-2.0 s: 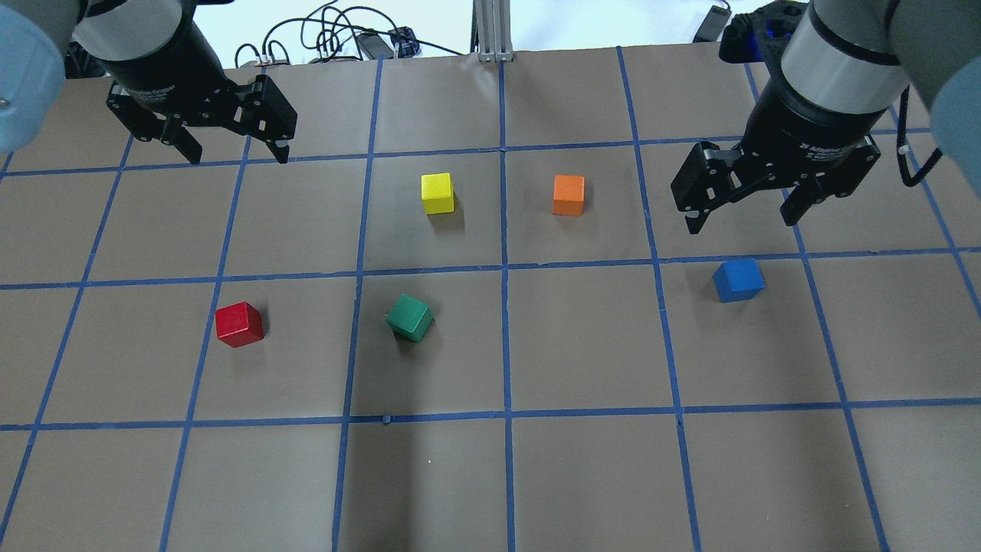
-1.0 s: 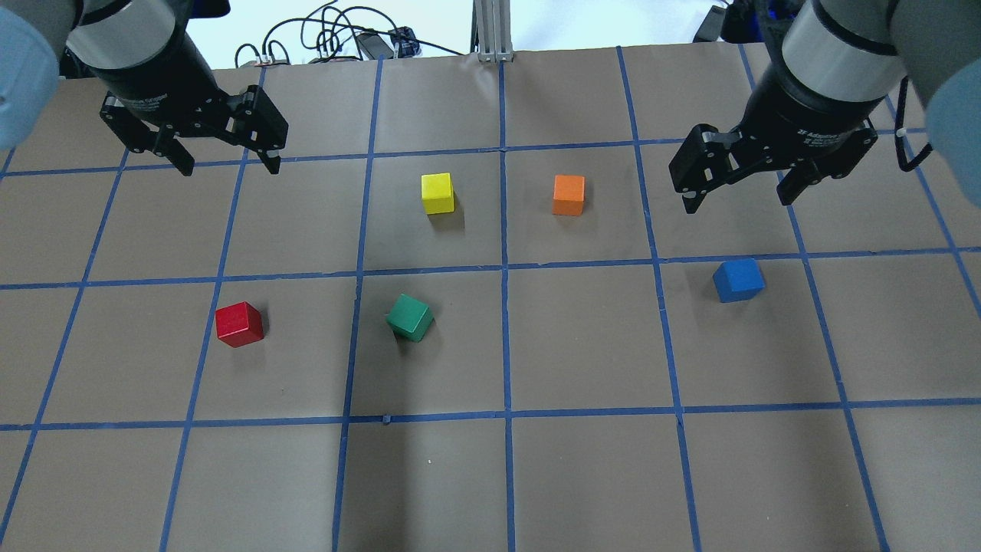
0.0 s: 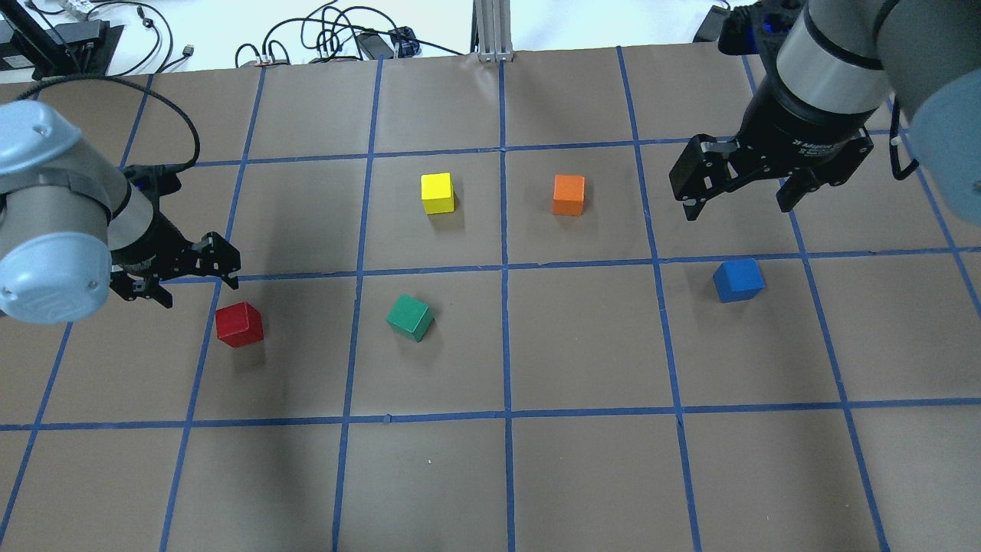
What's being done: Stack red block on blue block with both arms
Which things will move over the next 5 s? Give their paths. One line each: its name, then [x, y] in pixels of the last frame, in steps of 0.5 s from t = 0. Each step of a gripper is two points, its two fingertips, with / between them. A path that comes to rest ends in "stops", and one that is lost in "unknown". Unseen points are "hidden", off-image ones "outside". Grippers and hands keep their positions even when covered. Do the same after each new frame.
red block: [239, 325] [239, 325] [239, 326] [270, 307] [334, 268] [427, 264] [480, 266] [497, 266] [502, 265] [508, 264] [510, 264]
robot's left gripper: [175, 303]/[235, 285] [200, 334]/[255, 319] [215, 333]/[264, 320] [232, 316]/[263, 310] [307, 266]/[340, 265] [418, 261]/[453, 260] [466, 265]/[499, 264] [489, 268]/[520, 267] [473, 238]/[526, 237] [381, 169]/[444, 167] [244, 156]/[323, 160]
robot's right gripper: [692, 213]/[777, 205] [692, 217]/[777, 209] [691, 234]/[776, 226] [687, 245]/[770, 238] [688, 230]/[772, 224] [710, 223]/[795, 219] [720, 219]/[807, 216] [720, 226]/[806, 223] [717, 220]/[803, 216] [697, 211]/[778, 208] [610, 189]/[680, 188]

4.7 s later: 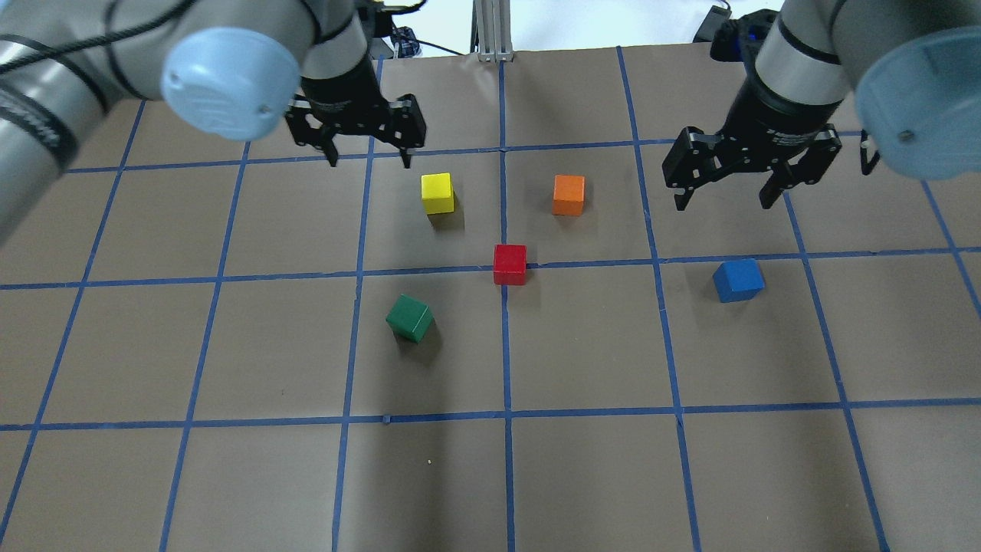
red block: [510, 264] [510, 264] [510, 264] [510, 264] [510, 264] [511, 264] [513, 265] [529, 242] [571, 208] [679, 199] [740, 211]
robot's left gripper: [306, 156]/[376, 158] [221, 174]/[306, 178] stops
robot's right gripper: [665, 197]/[741, 196] [564, 191]/[629, 192] [509, 217]/[569, 220] [493, 242]/[550, 245] [490, 254]/[545, 256] [491, 258]/[544, 259] [494, 261]/[541, 262] [503, 252]/[535, 253] [554, 200]/[592, 202] [672, 184]/[714, 185] [745, 207]/[785, 206]

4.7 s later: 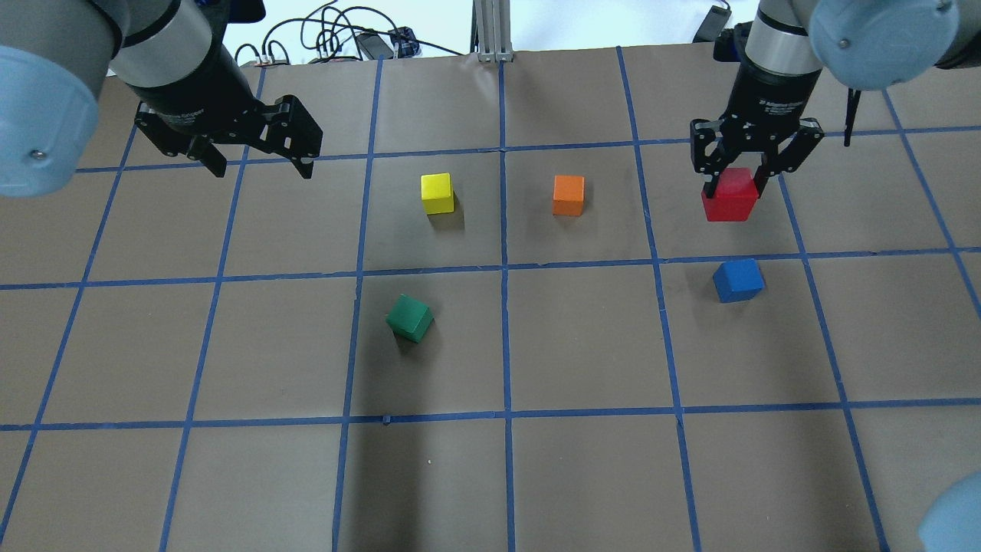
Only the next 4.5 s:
red block: [730, 195] [750, 225] [761, 251] [755, 263] stops
robot's right gripper: [712, 192]/[753, 192] [757, 220]/[795, 218] [747, 248]/[782, 244] [743, 260]/[777, 255] [741, 262]/[776, 257] [739, 266]/[773, 261] [737, 264]/[777, 258] [744, 256]/[805, 247] [758, 210]/[836, 204] [695, 205]/[777, 195]

